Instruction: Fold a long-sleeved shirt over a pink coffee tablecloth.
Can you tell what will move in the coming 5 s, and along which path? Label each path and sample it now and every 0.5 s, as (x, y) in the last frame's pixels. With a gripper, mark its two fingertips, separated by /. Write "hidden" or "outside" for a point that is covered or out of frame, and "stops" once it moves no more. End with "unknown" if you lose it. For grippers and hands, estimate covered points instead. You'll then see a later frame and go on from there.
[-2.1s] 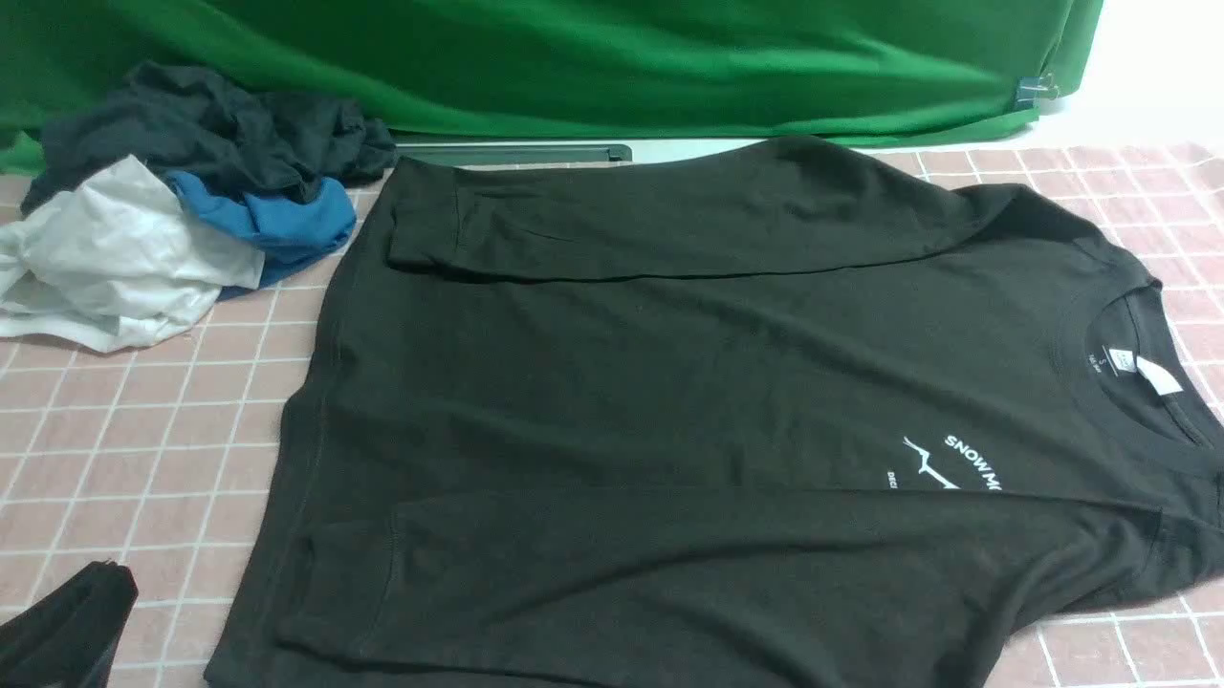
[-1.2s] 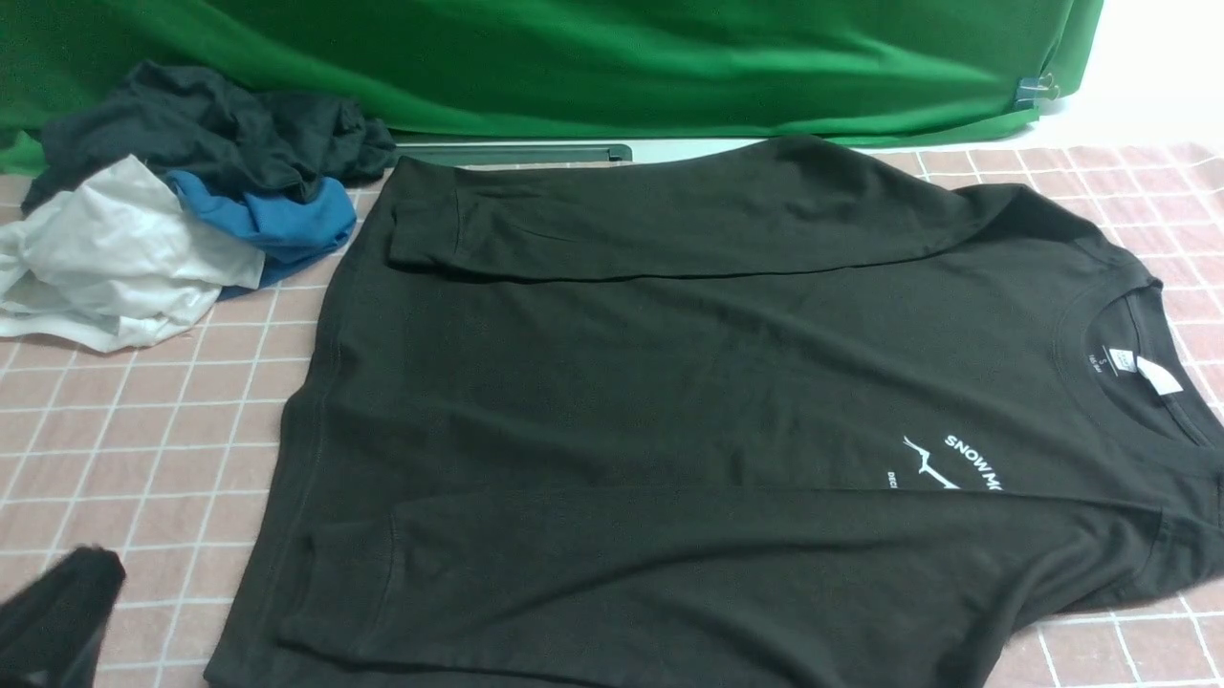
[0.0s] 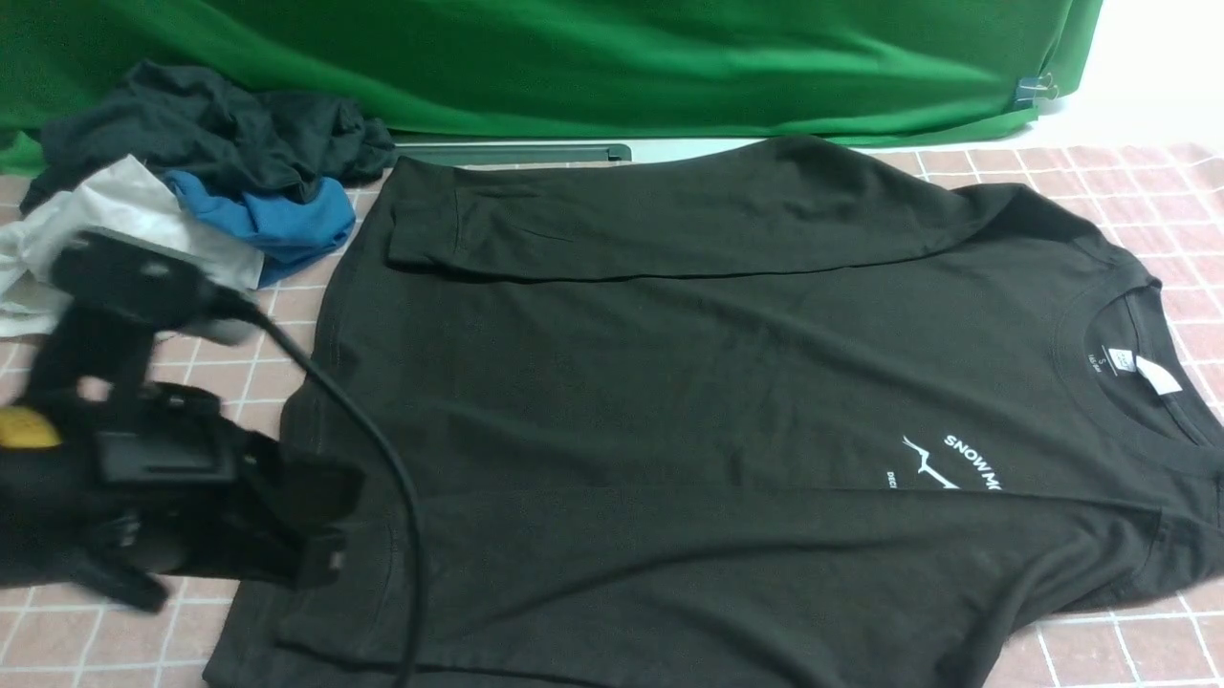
robot's left gripper: (338, 484)/(341, 486) (397, 537)/(399, 539) (394, 518)/(397, 520) (347, 555)/(350, 556) (311, 499)/(349, 520) (331, 525)/(348, 534) (324, 546)/(349, 561) (333, 550)/(337, 553) (317, 429)/(320, 431) (344, 276)/(347, 278) (346, 303)/(371, 315)
robot's right gripper: outside outside outside (1186, 556)/(1211, 528) (1220, 557)/outside (1217, 540)/outside (1216, 539)/outside (1216, 536)/outside (1212, 487)/outside (1191, 344)/outside (1185, 344)/(1222, 316)

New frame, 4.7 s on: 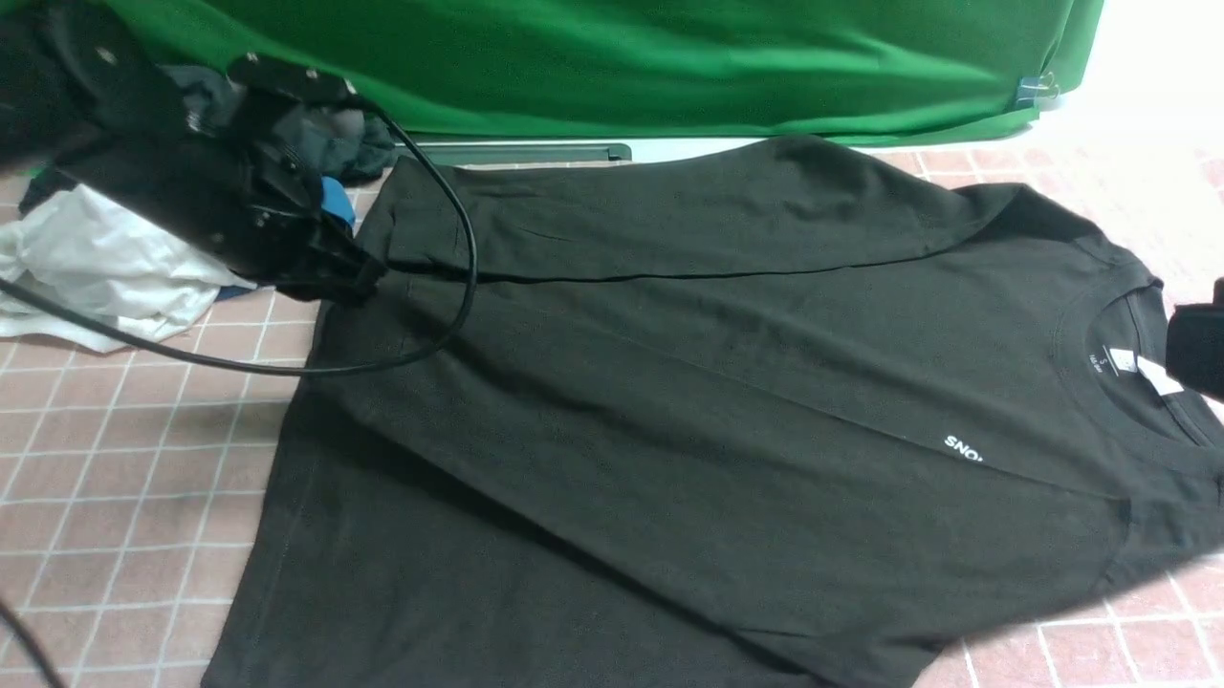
robot's left gripper: (353, 286)/(357, 287) (327, 271)/(387, 296) (434, 228)/(443, 253) (428, 234)/(437, 285) (442, 216)/(448, 253) (443, 244)/(447, 276) (424, 242)/(424, 247) (426, 292)/(426, 297) (397, 370)/(398, 375) (412, 409)/(427, 462) (355, 596)/(358, 630)
robot's right gripper: (1187, 344)/(1222, 316) (1184, 339)/outside outside outside outside outside outside outside outside outside outside

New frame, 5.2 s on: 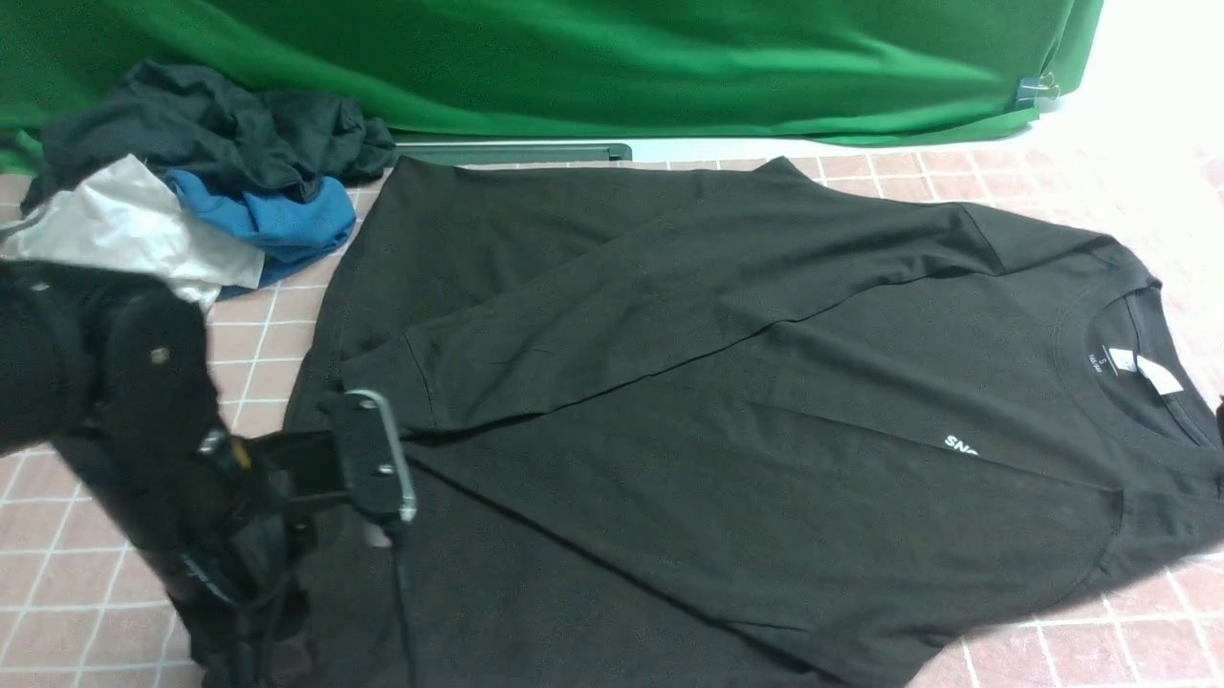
black long-sleeved shirt: (715, 430) (715, 430) (715, 430) (725, 419) (734, 407) (738, 405) (738, 405) (738, 405) (729, 419) (719, 432) (719, 432)
robot's left gripper: (295, 628)/(300, 669) (249, 639)/outside (258, 623)/(252, 669) (248, 567)/(249, 574) (217, 513)/(221, 520) (242, 477)/(247, 483) (247, 476)/(252, 482) (248, 478)/(252, 484) (205, 517)/(211, 522) (199, 485)/(205, 490) (209, 481)/(215, 487)
robot's right gripper: outside (1192, 471)/outside (1175, 481)/(1219, 445) (1169, 484)/(1212, 447) (1045, 580)/(1072, 519) (1043, 648)/(1050, 567) (1041, 619)/(1057, 546) (1037, 596)/(1043, 571) (1163, 659)/(1165, 656) (1049, 601)/(1055, 551) (1026, 663)/(1011, 594)

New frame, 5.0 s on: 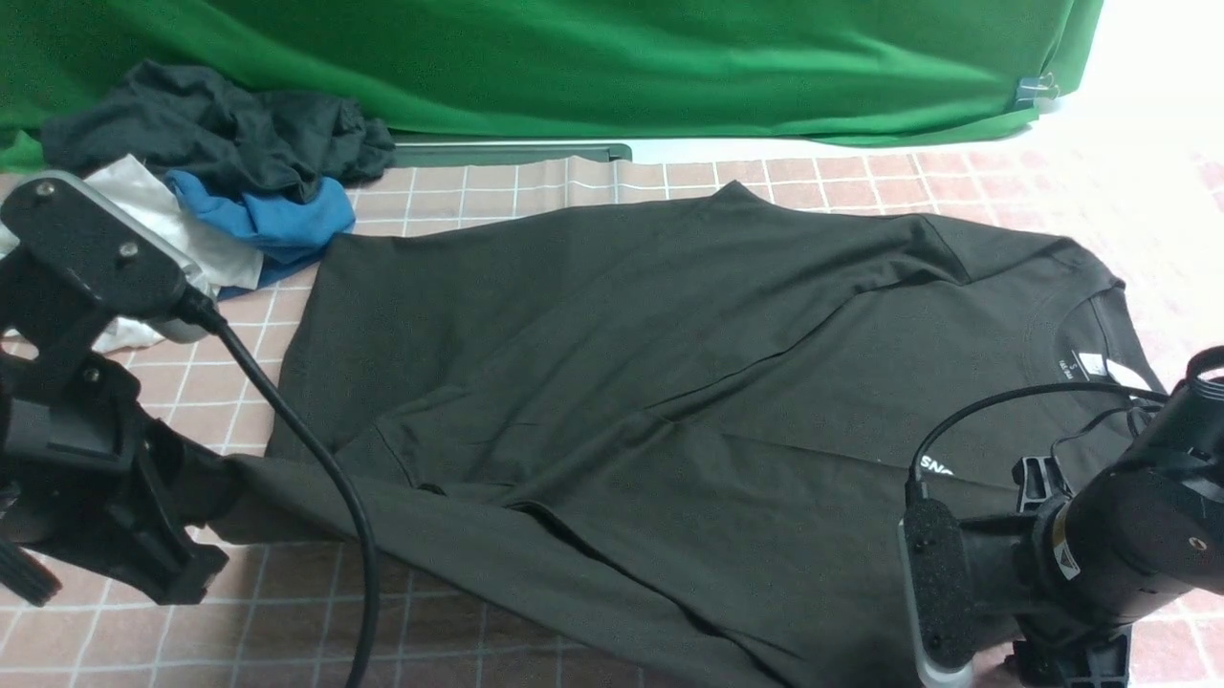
black long-sleeved shirt: (719, 432) (719, 432) (719, 432) (719, 432) (725, 449) (731, 432) (737, 405) (743, 380) (749, 360) stops
robot's left gripper: (209, 481)/(215, 487) (209, 481)/(215, 486) (209, 480)/(216, 485) (216, 481)/(222, 486) (218, 483)/(224, 488) (159, 575)/(166, 581) (264, 348)/(270, 351) (334, 256)/(339, 258) (351, 254)/(356, 256) (328, 185)/(373, 204) (434, 153)/(436, 155)
robot's right gripper: (1026, 663)/(1011, 594) (1022, 640)/(1013, 603) (1005, 610)/(997, 574) (1004, 618)/(997, 578) (1056, 603)/(1056, 596) outside (1066, 485)/(1071, 480) (1028, 281)/(1032, 277) (964, 257)/(969, 253) (914, 228)/(952, 210) (829, 313)/(831, 312)

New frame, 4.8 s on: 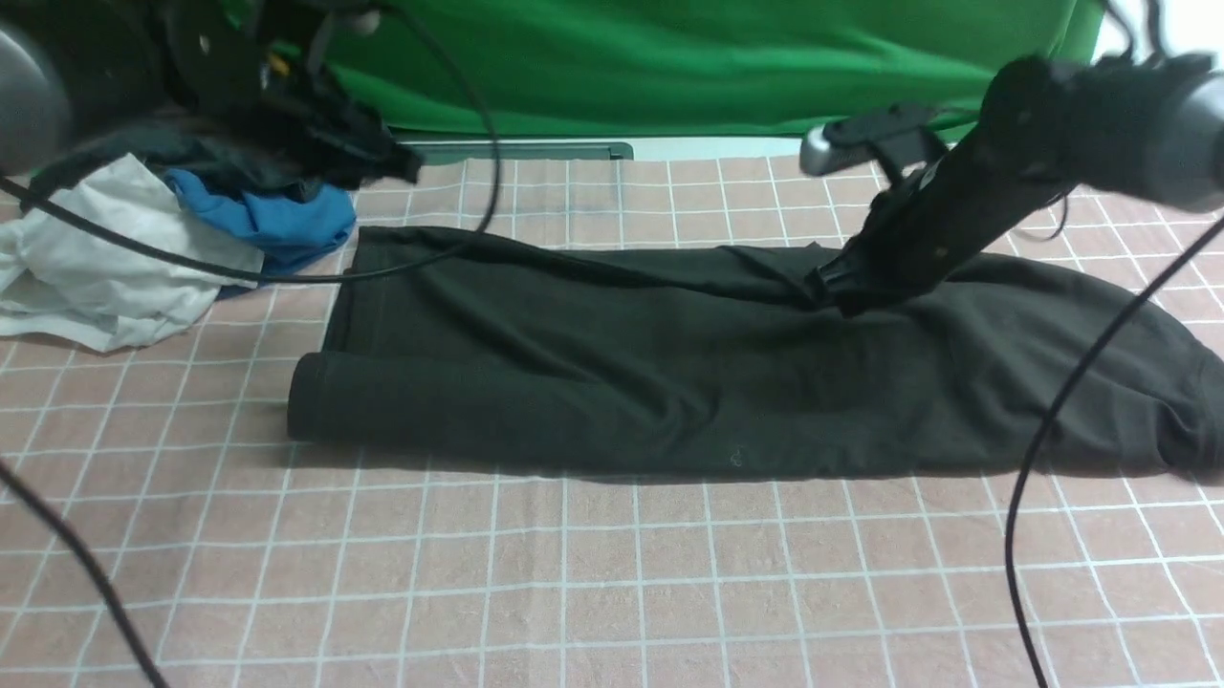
black long-sleeved shirt: (742, 361) (742, 355) (742, 350) (742, 350) (742, 350) (749, 351) (767, 343) (746, 329) (679, 338) (646, 339) (621, 343)
robot's left gripper: (363, 152)/(383, 159) (494, 200)/(496, 202) (413, 331)/(416, 333) (385, 399)/(387, 401) (390, 399)/(393, 401) (391, 383)/(393, 385) (261, 281)/(265, 284) (238, 280)/(241, 283) (229, 281)/(232, 284) stops
robot's right gripper: (845, 306)/(847, 306) (810, 263)/(813, 262) (910, 126)/(926, 122) (1174, 294)/outside (1149, 366)/outside (1185, 374)/(1196, 377) outside (1015, 48)/(1026, 50) (664, 103)/(674, 105) (482, 169)/(492, 170) (419, 217)/(431, 219)

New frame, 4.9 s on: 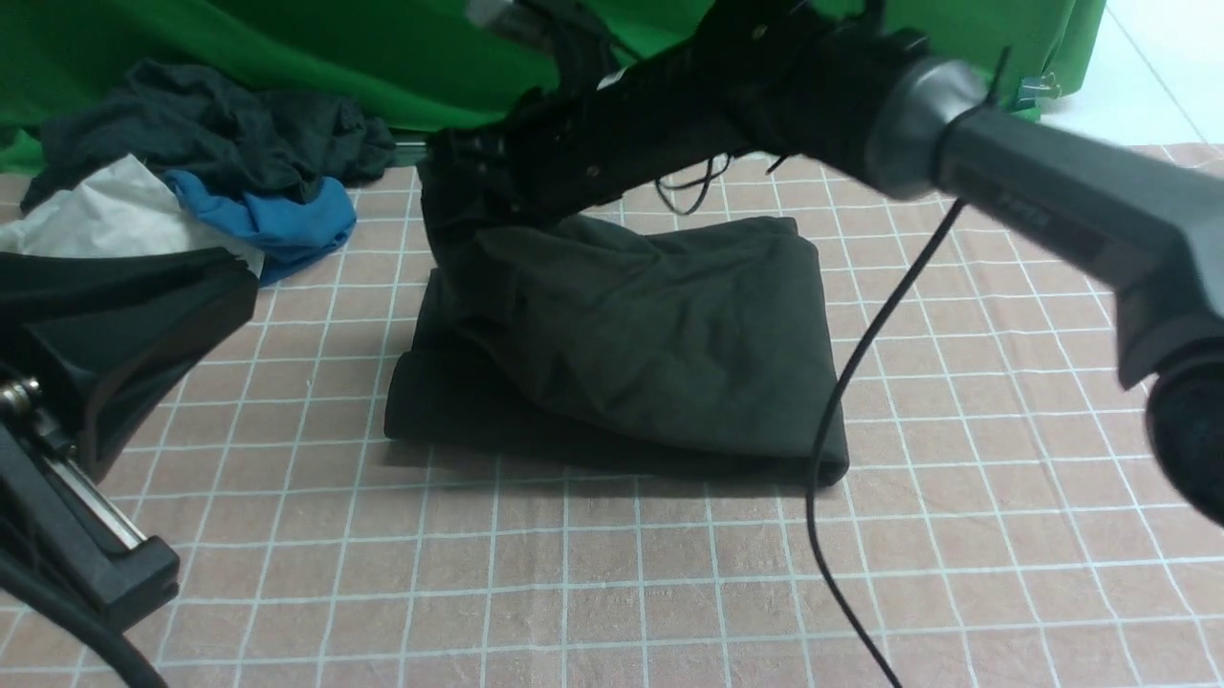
robot's left gripper: (227, 286)/(231, 289) (233, 302)/(236, 305) (292, 293)/(295, 294) (481, 351)/(484, 352) (464, 459)/(466, 460) (344, 163)/(347, 165) (79, 330)/(84, 332) (52, 454)/(57, 456) stops
robot's right gripper: (426, 209)/(436, 211) (367, 185)/(436, 200) (620, 315)/(623, 314) (791, 382)/(793, 382) (797, 412)/(800, 411) (796, 239)/(800, 238) (838, 226)/(842, 226) (1065, 175)/(1072, 175) (1189, 468)/(1196, 466) outside outside

